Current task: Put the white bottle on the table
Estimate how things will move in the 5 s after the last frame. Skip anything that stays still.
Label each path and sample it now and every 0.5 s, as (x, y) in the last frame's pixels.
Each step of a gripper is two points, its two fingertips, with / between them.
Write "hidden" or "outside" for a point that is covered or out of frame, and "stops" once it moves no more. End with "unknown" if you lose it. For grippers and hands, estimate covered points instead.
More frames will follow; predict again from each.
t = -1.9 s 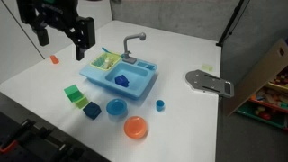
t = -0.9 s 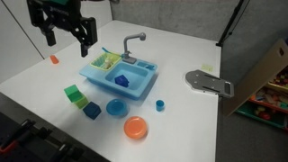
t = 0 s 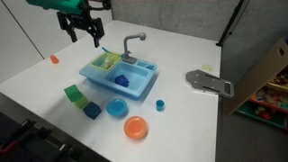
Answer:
white bottle: (108, 63) (108, 63) (108, 63) (108, 63) (108, 63) (108, 63) (108, 63) (108, 63) (108, 63) (109, 60) (111, 50)
gripper: (97, 47)/(76, 42) (104, 52)/(87, 48) (108, 59)/(93, 56) (110, 62)/(96, 58) (110, 63)/(96, 59) (111, 61)/(98, 58) (112, 61)/(100, 58) (111, 64)/(101, 61) (110, 63)/(106, 62) (110, 59)/(107, 58) (111, 48)/(107, 47)

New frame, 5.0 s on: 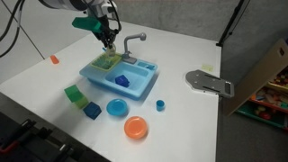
white bottle: (111, 50) (117, 48) (134, 53) (143, 58) (152, 64) (160, 68) (167, 72) (176, 79) (178, 87) (180, 97) (180, 103)
gripper: (111, 48)/(107, 47) (117, 46)/(113, 45) (134, 51)/(130, 49) (150, 59)/(146, 57) (162, 67)/(158, 64) (160, 67)/(156, 64) (167, 70)/(164, 67) (176, 78)/(173, 75) (176, 86)/(173, 83) (179, 96)/(176, 92) (181, 105)/(178, 102)

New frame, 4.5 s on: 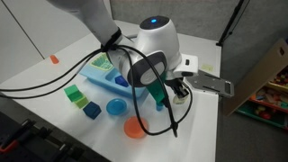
white bottle: (180, 98) (180, 103) (180, 109) (180, 111) stops
gripper: (180, 97)/(176, 93) (181, 106)/(178, 102) (180, 110)/(177, 106) (185, 108)/(176, 98) (186, 98)/(174, 85) (175, 87)/(163, 77) (161, 79)/(149, 70) (143, 72)/(131, 63) (133, 59)/(119, 51) (124, 38)/(107, 31) (104, 12)/(85, 8)

